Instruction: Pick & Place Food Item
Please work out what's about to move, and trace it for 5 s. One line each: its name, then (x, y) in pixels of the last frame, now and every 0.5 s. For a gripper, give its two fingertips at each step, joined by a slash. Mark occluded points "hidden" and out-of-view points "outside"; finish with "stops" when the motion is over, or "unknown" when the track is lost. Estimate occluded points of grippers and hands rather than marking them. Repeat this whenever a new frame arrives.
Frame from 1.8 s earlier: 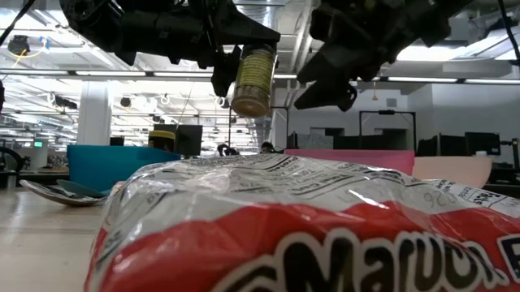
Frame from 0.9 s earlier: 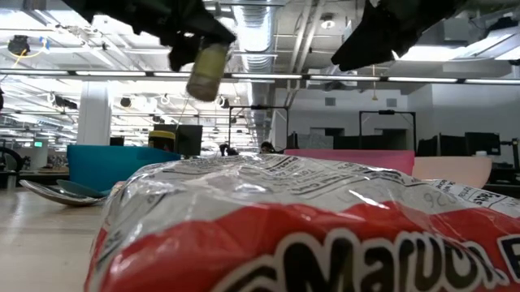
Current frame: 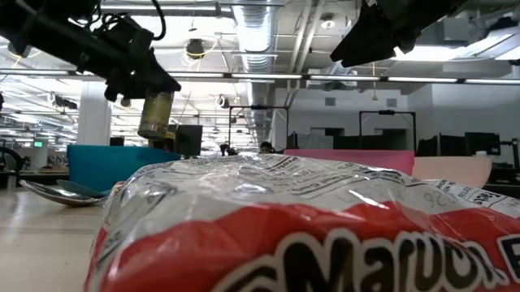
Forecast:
spice jar with yellow label: (158, 107) (147, 122) (140, 135) (145, 140) (145, 153) stops
robot's left gripper: (170, 95)/(179, 88) (155, 109)/(165, 105) (151, 116)/(160, 112) (163, 118)/(168, 116) (166, 130)/(170, 129) (168, 126)/(172, 123) (175, 101)/(179, 91) (174, 62)/(175, 41) (175, 62)/(174, 40) (174, 62)/(174, 40) (175, 50)/(169, 22)

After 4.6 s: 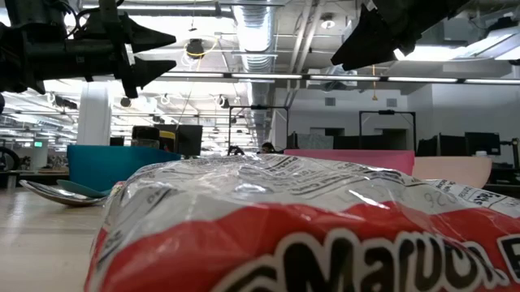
robot's left gripper: (174, 62)/(174, 40) (175, 46)/(166, 17) (174, 38)/(160, 6) (196, 47)/(185, 15) (192, 65)/(186, 28) (160, 75)/(159, 32) (142, 97)/(146, 68) (121, 147)/(131, 132) (97, 158)/(103, 152) (83, 156)/(68, 154) (73, 169)/(53, 170)
robot's right gripper: (333, 63)/(343, 68) (334, 64)/(342, 73) (333, 71)/(337, 85) (330, 78)/(335, 90) (335, 85)/(340, 95) (335, 85)/(340, 95) (335, 85)/(340, 95) (338, 89)/(342, 98) (339, 90)/(343, 98) (339, 90)/(343, 99) (342, 97)/(346, 104)

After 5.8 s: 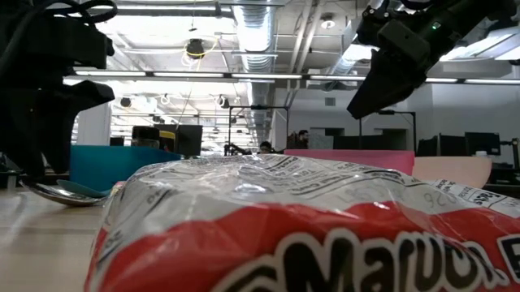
teal plastic spoon: (104, 191) (104, 191) (104, 191) (105, 191) (107, 191) (110, 191) (111, 191) (111, 191) (113, 191) (115, 189) (120, 185)
robot's left gripper: (70, 182)/(52, 187) (90, 148)/(81, 150) (63, 174)/(51, 176) (67, 178)/(61, 179) (81, 177)/(70, 180) (89, 176)/(79, 179) (95, 175)/(73, 180) (96, 178)/(77, 184) (96, 190)/(81, 196) (95, 190)/(91, 192) (100, 188)/(98, 190)

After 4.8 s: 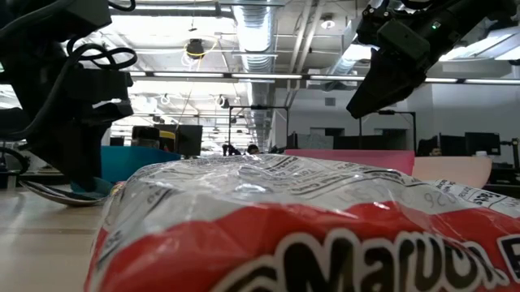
teal plastic spoon: (118, 187) (123, 182) (140, 156) (147, 134) (182, 100) (204, 87) (220, 80) (237, 74) (243, 73) (237, 97) (232, 106)
robot's left gripper: (98, 189)/(96, 190) (101, 183)/(98, 184) (114, 146)/(114, 146) (122, 113)/(122, 113) (145, 81)/(145, 81) (190, 90)/(190, 90) (207, 64)/(207, 64) (232, 63)/(232, 63) (240, 63)/(240, 63) (237, 85)/(237, 85) (234, 91)/(234, 91)
robot's right gripper: (348, 111)/(353, 116) (348, 111)/(353, 116) (348, 111)/(353, 116) (348, 111)/(353, 116) (348, 111)/(353, 116) (348, 111)/(352, 116) (347, 109)/(351, 115) (346, 109)/(351, 115) (346, 110)/(351, 115) (356, 113)/(365, 115) (356, 107)/(366, 111)

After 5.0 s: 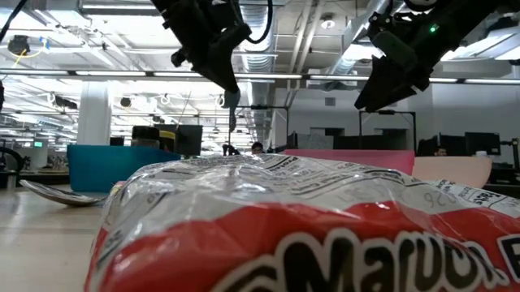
teal plastic spoon: (232, 106) (230, 120) (227, 133) (227, 141) (234, 135) (239, 123) (252, 114) (271, 108) (285, 97) (298, 86) (299, 86)
robot's left gripper: (234, 91)/(234, 91) (230, 122)/(230, 122) (228, 131)/(228, 131) (234, 129)/(234, 129) (236, 127)/(236, 127) (236, 118)/(236, 118) (229, 118)/(229, 118) (246, 110)/(246, 111) (259, 97)/(259, 97) (269, 91)/(269, 92) (269, 91)/(269, 92)
robot's right gripper: (356, 107)/(366, 111) (357, 108)/(367, 111) (359, 109)/(368, 112) (358, 109)/(368, 112) (359, 110)/(368, 112) (356, 112)/(367, 114) (335, 110)/(348, 119) (317, 66)/(322, 91) (319, 65)/(324, 91) (322, 68)/(328, 91) (324, 71)/(327, 85)

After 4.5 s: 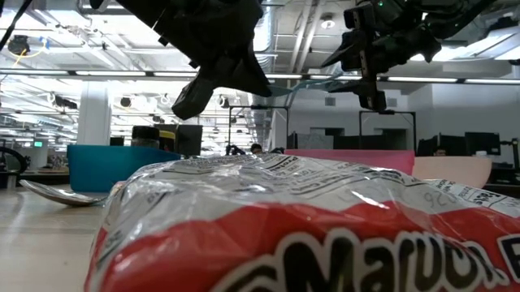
robot's left gripper: (269, 91)/(269, 92) (269, 91)/(269, 92) (269, 91)/(269, 92) (269, 91)/(269, 92) (269, 92)/(269, 92) (269, 92)/(269, 92) (269, 92)/(269, 92) (269, 92)/(269, 92) (269, 91)/(269, 92) (270, 90)/(268, 93) (270, 81)/(263, 96)
robot's right gripper: (322, 68)/(328, 91) (324, 71)/(327, 85) (324, 75)/(326, 82) (325, 76)/(326, 79) (325, 77)/(326, 78) (325, 66)/(330, 82) (327, 70)/(330, 82) (329, 75)/(331, 81) stops

